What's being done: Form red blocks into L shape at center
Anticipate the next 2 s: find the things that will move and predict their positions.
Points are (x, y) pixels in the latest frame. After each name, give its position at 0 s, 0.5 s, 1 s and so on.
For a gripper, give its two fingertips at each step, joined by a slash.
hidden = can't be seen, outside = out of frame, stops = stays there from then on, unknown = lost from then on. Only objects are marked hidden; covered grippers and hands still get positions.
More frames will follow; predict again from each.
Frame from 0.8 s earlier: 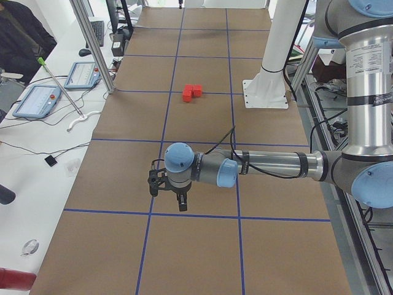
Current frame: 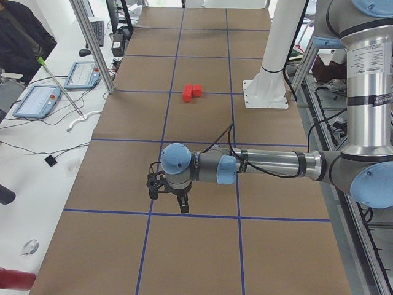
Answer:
robot's left gripper: (184, 208)/(181, 186) (184, 210)/(181, 188) (182, 217)/(182, 195) stops

